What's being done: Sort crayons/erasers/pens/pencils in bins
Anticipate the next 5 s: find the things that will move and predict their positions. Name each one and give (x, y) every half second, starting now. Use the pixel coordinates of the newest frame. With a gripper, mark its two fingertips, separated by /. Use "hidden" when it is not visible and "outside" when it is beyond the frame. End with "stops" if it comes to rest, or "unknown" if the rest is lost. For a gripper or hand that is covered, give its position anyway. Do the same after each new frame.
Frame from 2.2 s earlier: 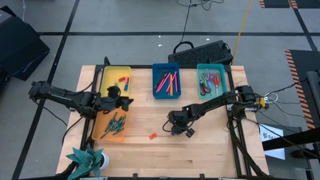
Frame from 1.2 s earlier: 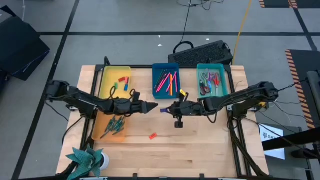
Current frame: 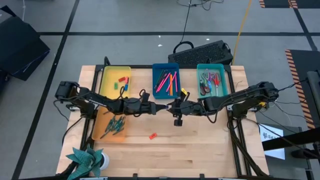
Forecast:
blue-purple eraser: (168, 107) hidden hidden hidden hidden hidden hidden hidden (118, 87) stops
robot's left gripper: (165, 106)/(165, 106) (134, 81)/(135, 81) (115, 80)/(116, 80) (113, 83)/(117, 83) (110, 82)/(115, 82) (109, 85)/(114, 85) (112, 81)/(117, 81) (115, 75)/(120, 75) (124, 88)/(127, 90) (127, 94)/(130, 98) (128, 95)/(130, 98)
robot's right gripper: (166, 110)/(167, 105) (171, 120)/(171, 112) (173, 126)/(174, 118) (174, 129)/(175, 122) (170, 134)/(170, 126) (168, 136)/(167, 128) (169, 136)/(168, 128) (158, 139)/(155, 132) (154, 139)/(151, 133) (157, 136)/(155, 131) (157, 135)/(156, 133)

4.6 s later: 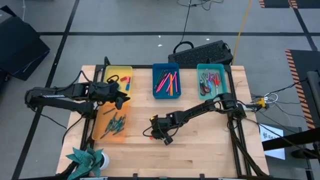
red-orange eraser: (153, 136) (153, 136) (152, 125) (152, 106) (152, 105) hidden hidden hidden hidden hidden hidden
robot's left gripper: (128, 95)/(130, 98) (128, 95)/(130, 98) (133, 103)/(137, 105) (148, 106)/(151, 107) (151, 104)/(152, 104) (152, 95)/(152, 95) (126, 80)/(127, 80) (115, 73)/(115, 73) (114, 75)/(120, 75) (126, 77)/(129, 79) (130, 82)/(130, 83)
robot's right gripper: (157, 136)/(155, 132) (157, 135)/(156, 133) (154, 126)/(153, 124) (151, 107)/(151, 104) (151, 106)/(151, 103) (153, 98)/(154, 93) (165, 97)/(167, 89) (167, 99)/(169, 92) (167, 98)/(171, 90) (172, 101)/(172, 98) (188, 93)/(189, 91)

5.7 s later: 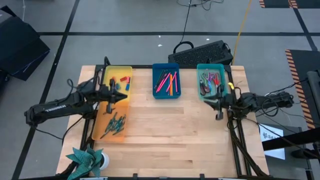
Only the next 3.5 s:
robot's left gripper: (128, 96)/(128, 97) (118, 113)/(117, 114) (118, 121)/(117, 122) (129, 105)/(128, 106) stops
robot's right gripper: (203, 100)/(203, 97) (209, 108)/(208, 105) (203, 115)/(202, 113) stops

